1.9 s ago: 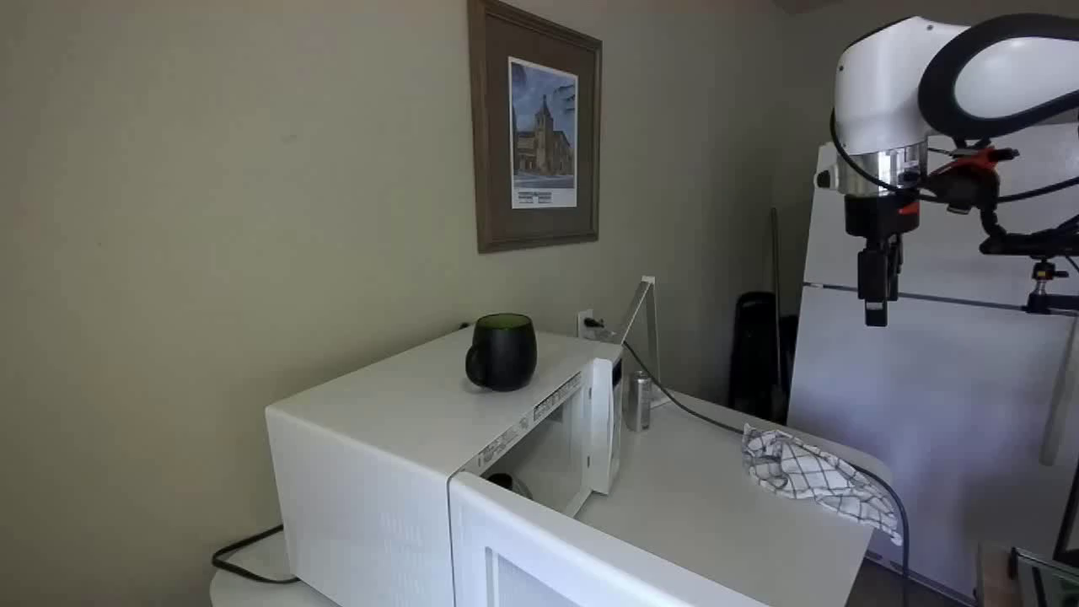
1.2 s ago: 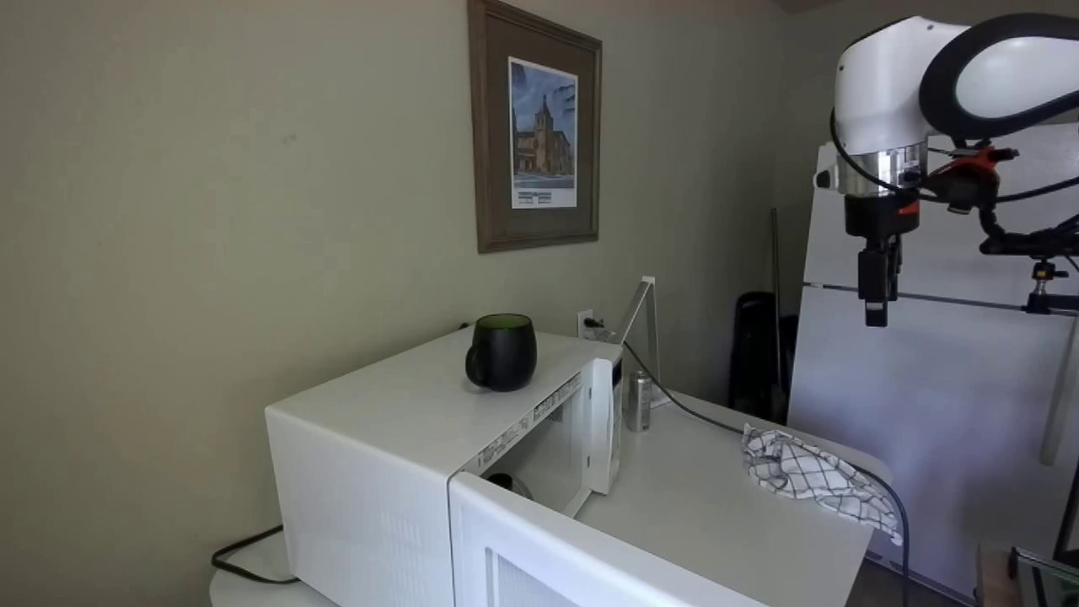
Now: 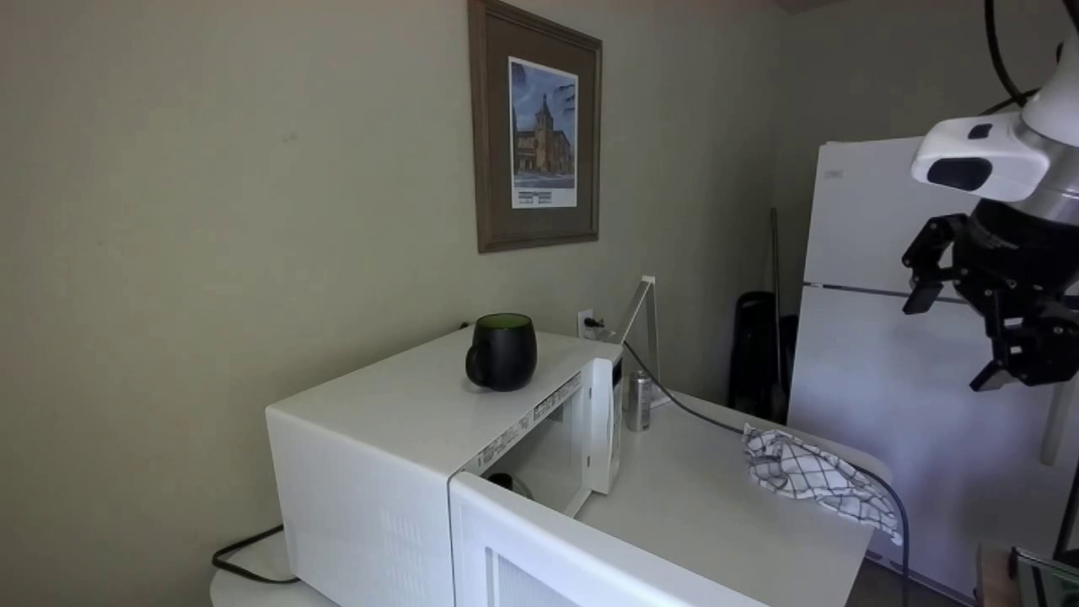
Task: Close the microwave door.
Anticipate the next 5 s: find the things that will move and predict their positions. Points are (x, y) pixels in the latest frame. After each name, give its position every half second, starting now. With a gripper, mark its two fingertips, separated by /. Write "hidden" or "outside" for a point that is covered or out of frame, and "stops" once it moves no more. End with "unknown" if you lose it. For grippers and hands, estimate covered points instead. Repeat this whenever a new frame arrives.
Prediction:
white microwave door: (577, 572) (577, 572) (577, 572) (577, 572) (577, 572) (577, 572) (577, 572) (577, 572) (582, 572) (631, 565) (652, 555)
gripper: (910, 313)/(973, 382) (902, 310)/(970, 379) (848, 351)/(941, 418) (785, 408)/(872, 458) (790, 534)/(823, 550) (788, 552)/(790, 553) (785, 597)/(786, 598) outside outside (733, 597)/(734, 597) (708, 539)/(709, 539)

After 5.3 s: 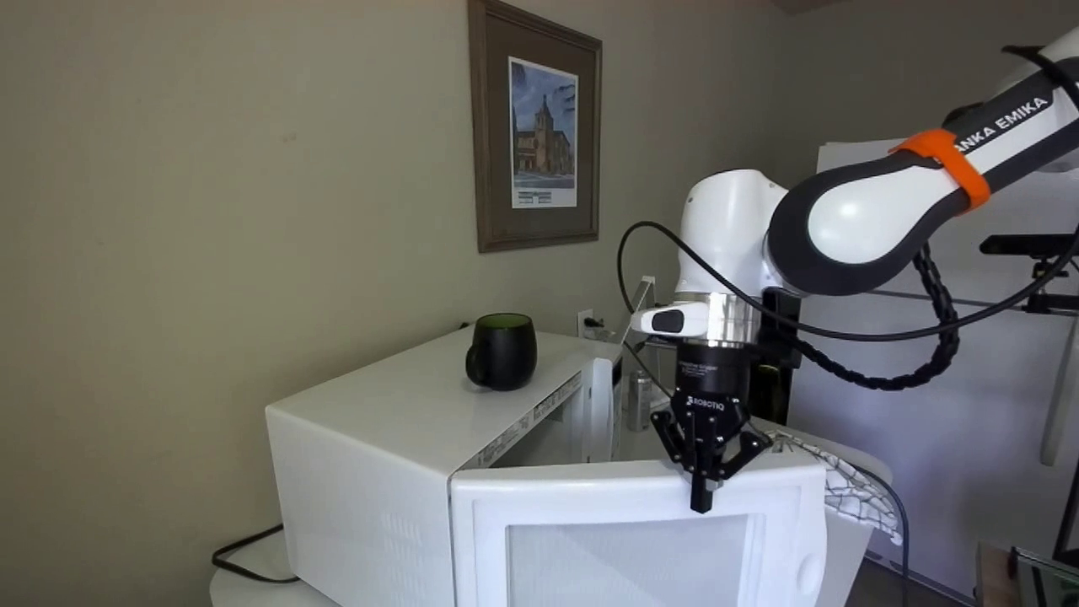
white microwave door: (641, 546) (622, 534) (602, 523) (584, 515) (577, 511) (572, 508) (561, 503) (553, 499) (547, 495) (541, 492) (539, 491)
gripper: (701, 512)/(702, 512) (684, 476)/(685, 476) (667, 451)/(668, 451) (674, 424)/(674, 425) (677, 416)/(677, 417) (671, 408)/(671, 408) (633, 387)/(633, 387) (606, 378)/(606, 379) (585, 370)/(584, 370) (595, 369)/(595, 369) (686, 374)/(684, 378)

